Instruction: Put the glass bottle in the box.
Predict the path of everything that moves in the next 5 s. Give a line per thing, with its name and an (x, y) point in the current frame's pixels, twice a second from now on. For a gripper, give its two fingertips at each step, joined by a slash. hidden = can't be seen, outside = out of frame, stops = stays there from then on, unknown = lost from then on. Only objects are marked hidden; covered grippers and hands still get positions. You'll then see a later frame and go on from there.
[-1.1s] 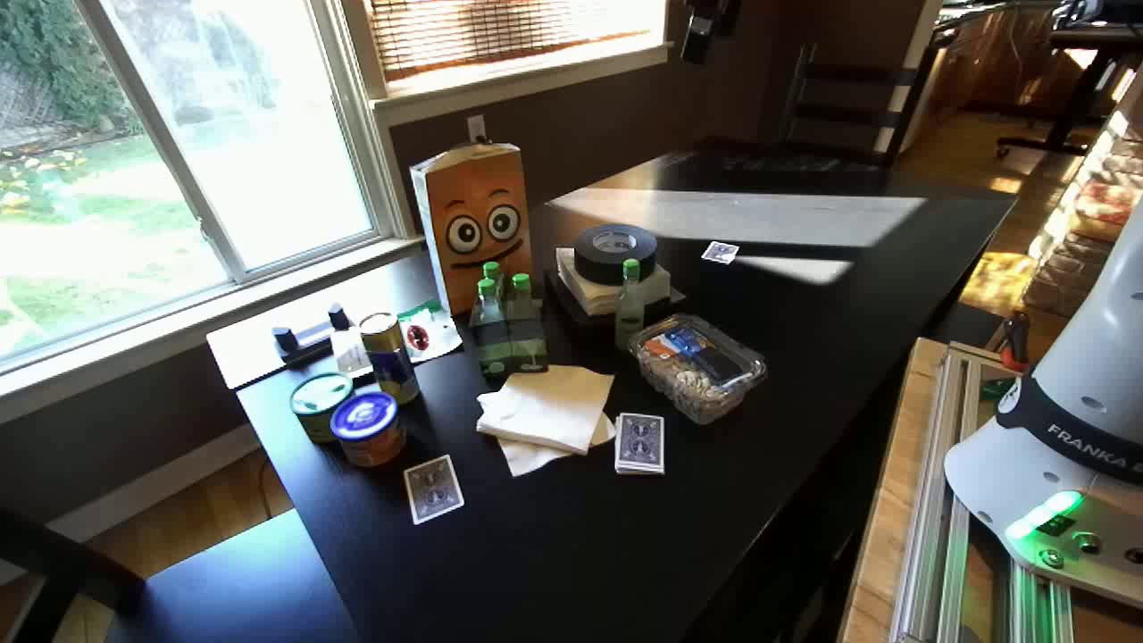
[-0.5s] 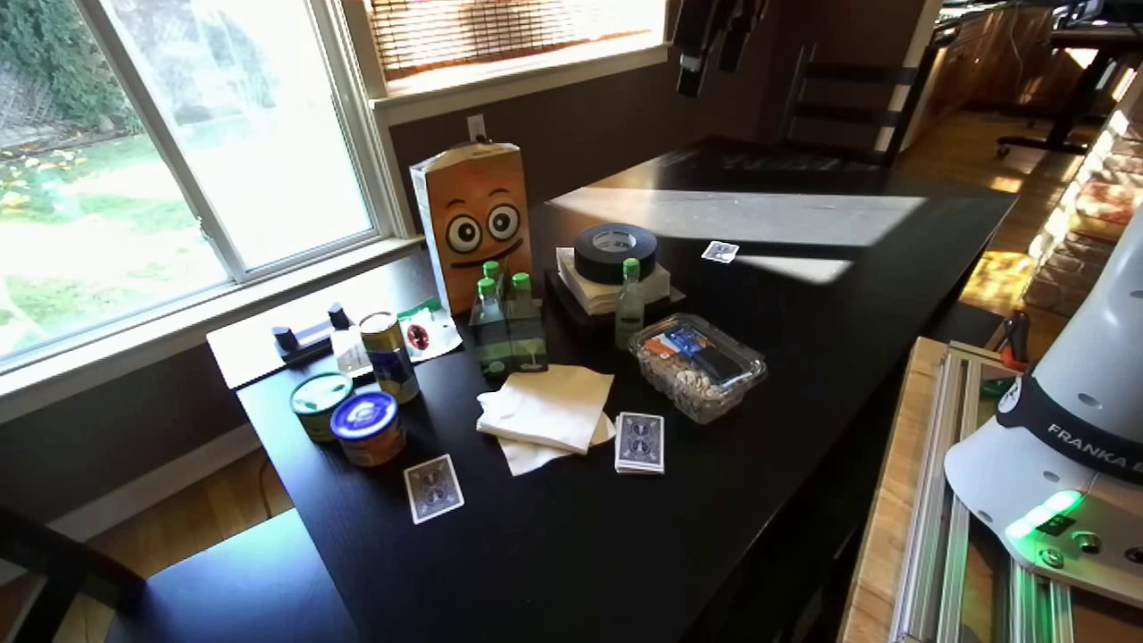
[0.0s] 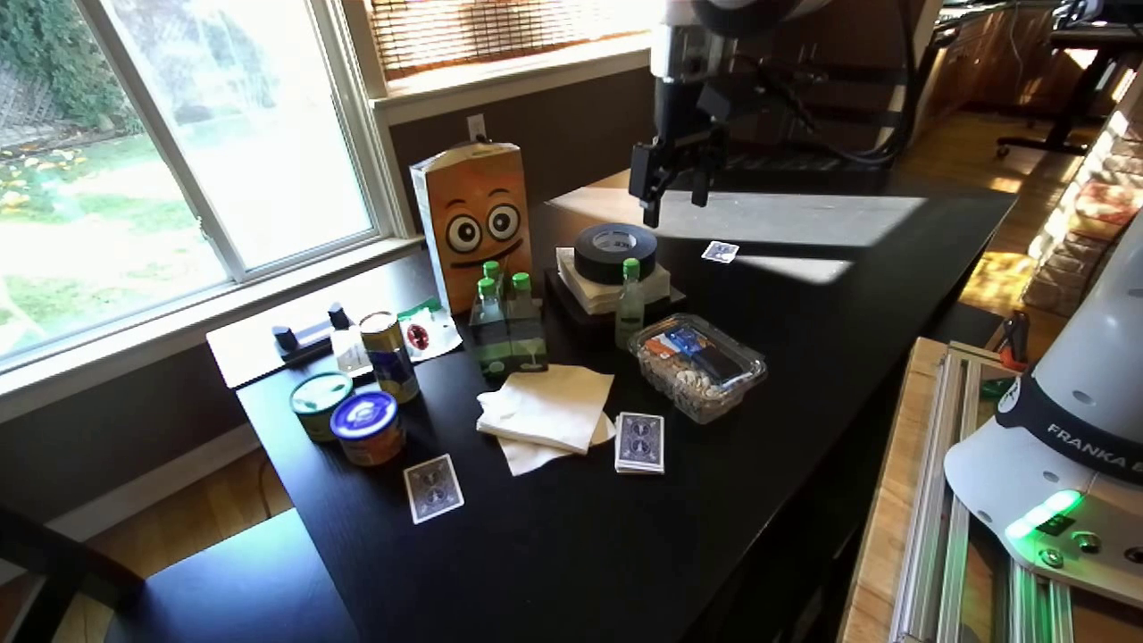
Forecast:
gripper: (697, 203)/(653, 223) (687, 231)/(642, 250) (669, 246)/(623, 264) (652, 252)/(608, 271) (649, 274)/(613, 285) (644, 278)/(612, 286) (645, 285)/(619, 292) (641, 282)/(625, 287) (652, 272)/(614, 284) (646, 273)/(617, 282) (638, 276)/(623, 281)

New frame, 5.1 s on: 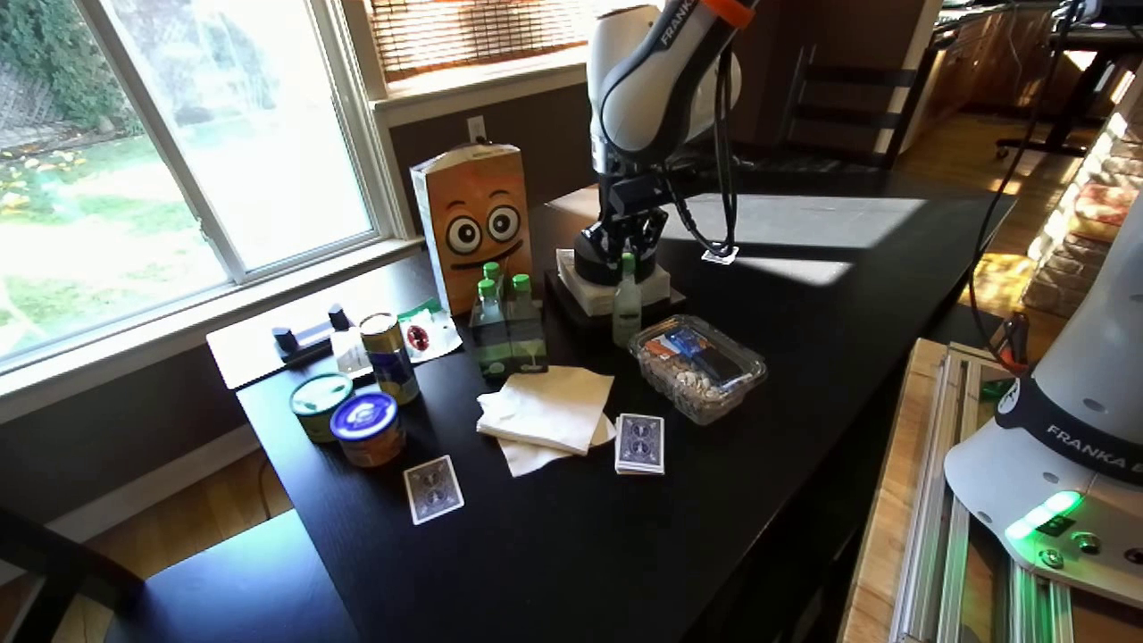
glass bottle with green cap: (627, 304) (598, 281) (568, 258) (543, 240) (535, 244) (527, 248) (521, 251) (519, 253) (515, 261) (521, 281) (536, 305)
gripper: (634, 272)/(619, 277) (580, 222)/(566, 229) (570, 205)/(556, 212) (553, 196)/(538, 201) (536, 185)/(521, 190) (532, 205)/(518, 211) (523, 213)/(508, 220) (524, 215)/(509, 221) (517, 227)/(502, 234) (528, 242)/(513, 249) (542, 273)/(527, 279)

